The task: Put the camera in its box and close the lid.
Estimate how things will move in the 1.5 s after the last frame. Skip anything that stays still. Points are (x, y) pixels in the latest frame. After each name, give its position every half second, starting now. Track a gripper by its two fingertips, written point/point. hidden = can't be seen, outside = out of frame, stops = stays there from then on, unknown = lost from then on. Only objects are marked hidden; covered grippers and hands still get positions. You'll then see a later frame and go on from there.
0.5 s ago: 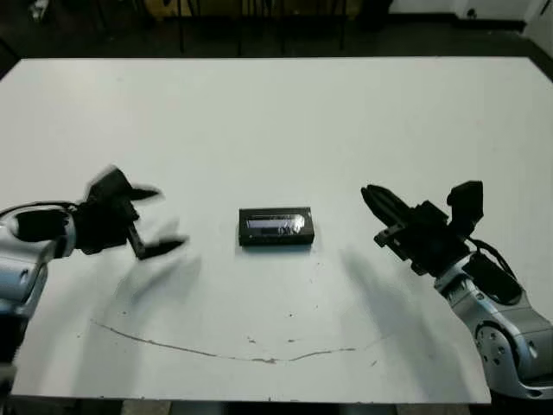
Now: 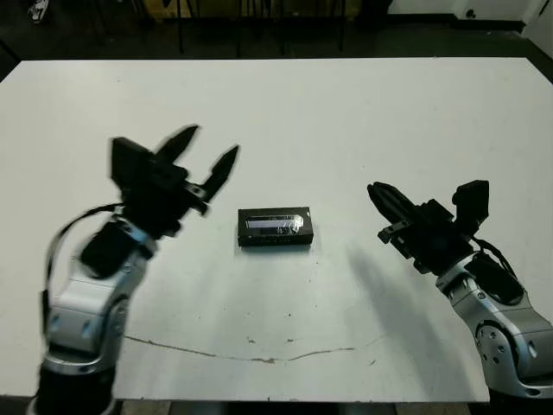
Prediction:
left gripper: (199, 125)/(239, 145) (233, 166)/(256, 178) (268, 207)/(274, 210) (247, 213)/(252, 217)

